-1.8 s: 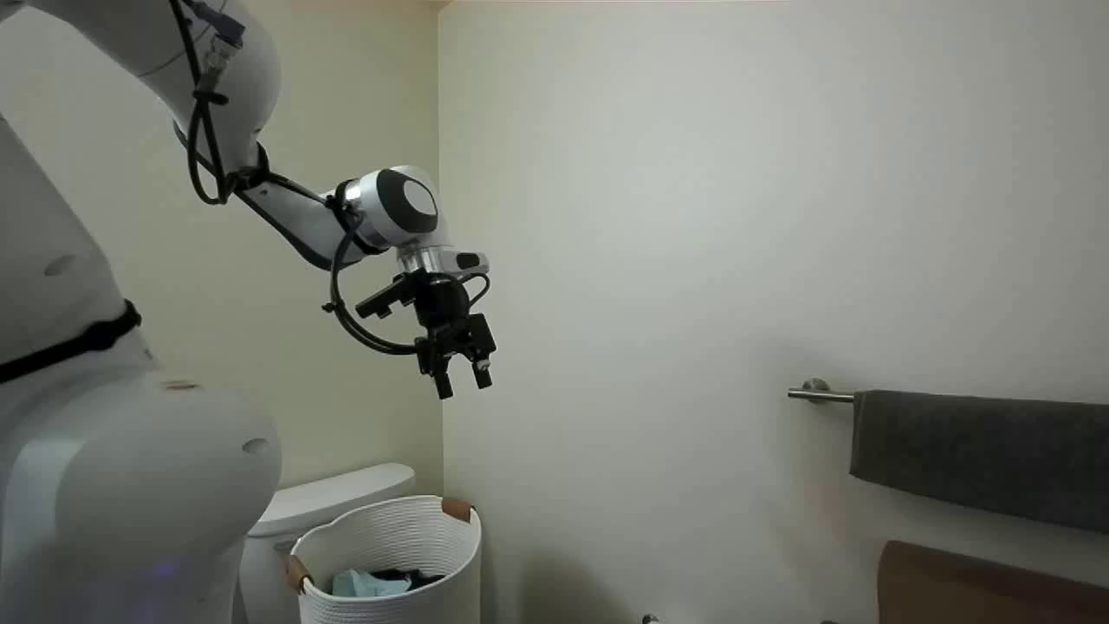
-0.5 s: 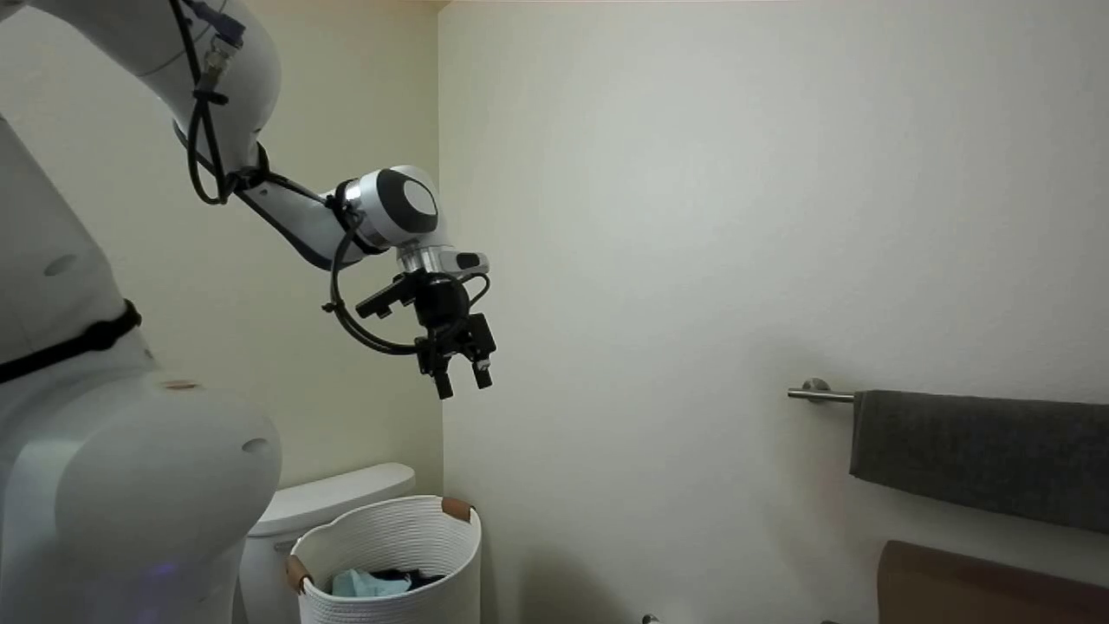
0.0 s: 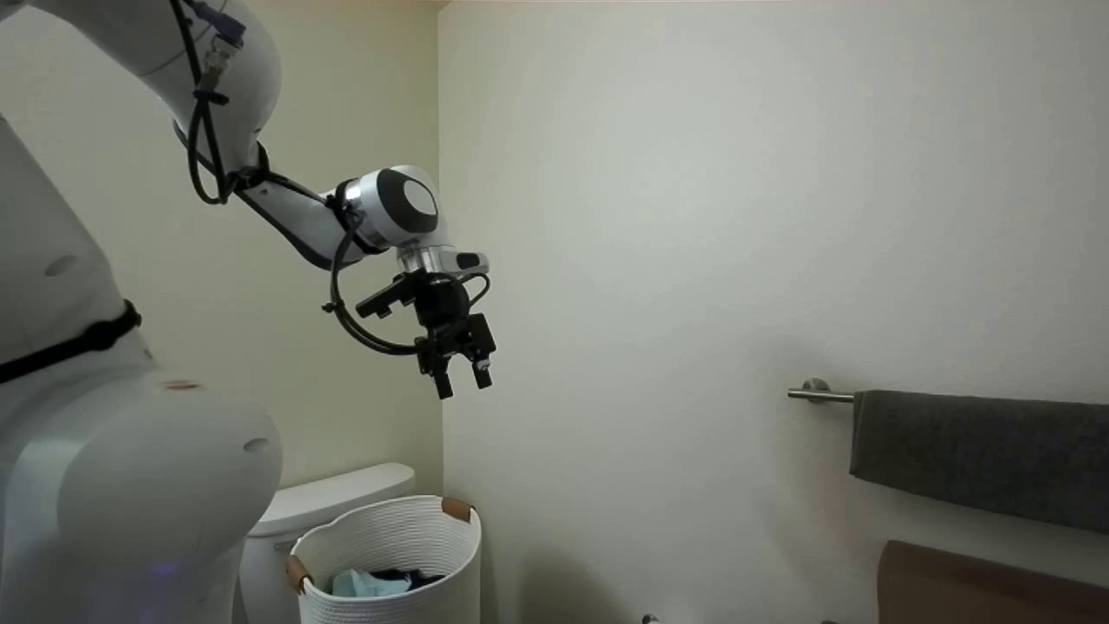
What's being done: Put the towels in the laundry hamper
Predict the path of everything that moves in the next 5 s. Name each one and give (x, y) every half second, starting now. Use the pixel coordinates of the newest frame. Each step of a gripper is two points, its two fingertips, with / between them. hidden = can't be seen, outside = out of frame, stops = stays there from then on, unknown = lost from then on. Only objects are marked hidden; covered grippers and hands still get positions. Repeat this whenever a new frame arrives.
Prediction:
gripper: (484, 387)/(450, 398) (530, 398)/(492, 409) (629, 448)/(580, 450) (714, 516)/(653, 504) (716, 519)/(657, 505) (849, 562)/(778, 533) outside/(983, 622) outside/(984, 622) outside outside outside

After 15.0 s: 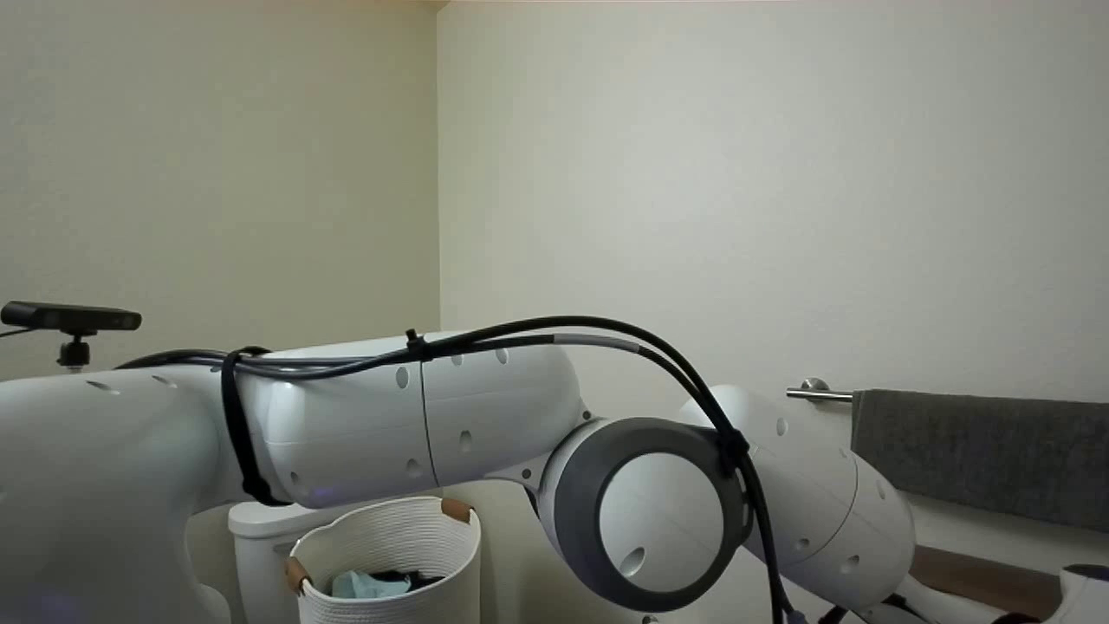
green patterned towel: hidden hidden hidden hidden hidden hidden hidden hidden hidden (769, 558) (752, 520)
gripper: outside outside outside outside outside outside outside outside outside (771, 572)/(769, 570) (733, 481)/(730, 480)

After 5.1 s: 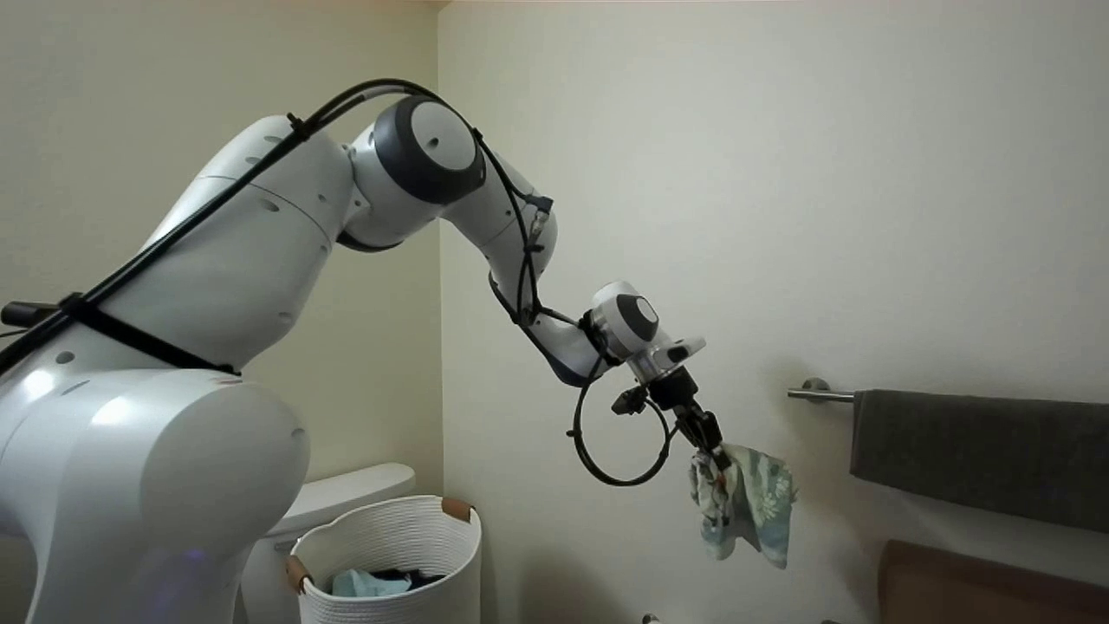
green patterned towel: (743, 501) (725, 504) (603, 470) (531, 451) (513, 453) (444, 501) (410, 502) (379, 510) (378, 584) stops
gripper: (725, 467)/(722, 466) (708, 472)/(705, 471) (595, 444)/(592, 444) (520, 420)/(517, 420) (507, 427)/(503, 426) (437, 477)/(433, 476) (408, 476)/(403, 474) (379, 479)/(371, 476) (449, 461)/(425, 455) (559, 413)/(524, 415) (658, 420)/(622, 430)

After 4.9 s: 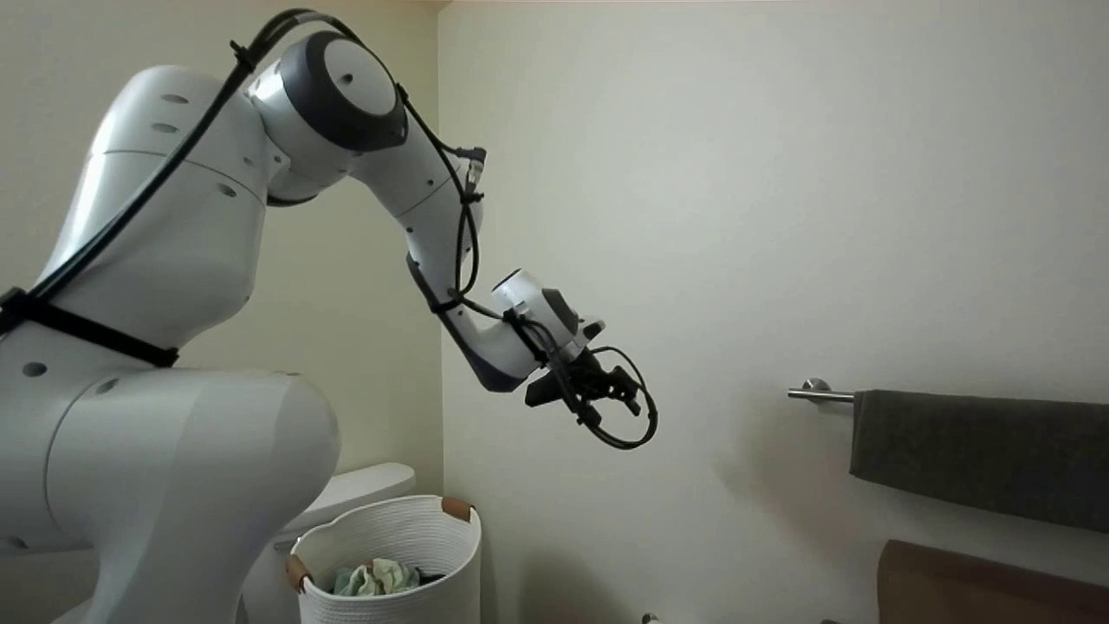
gripper: (633, 412)/(598, 421) (708, 458)/(667, 469) (717, 469)/(673, 476) (765, 456)/(721, 464) (866, 509)/(813, 507) (1016, 591)/(943, 569) outside outside outside outside outside

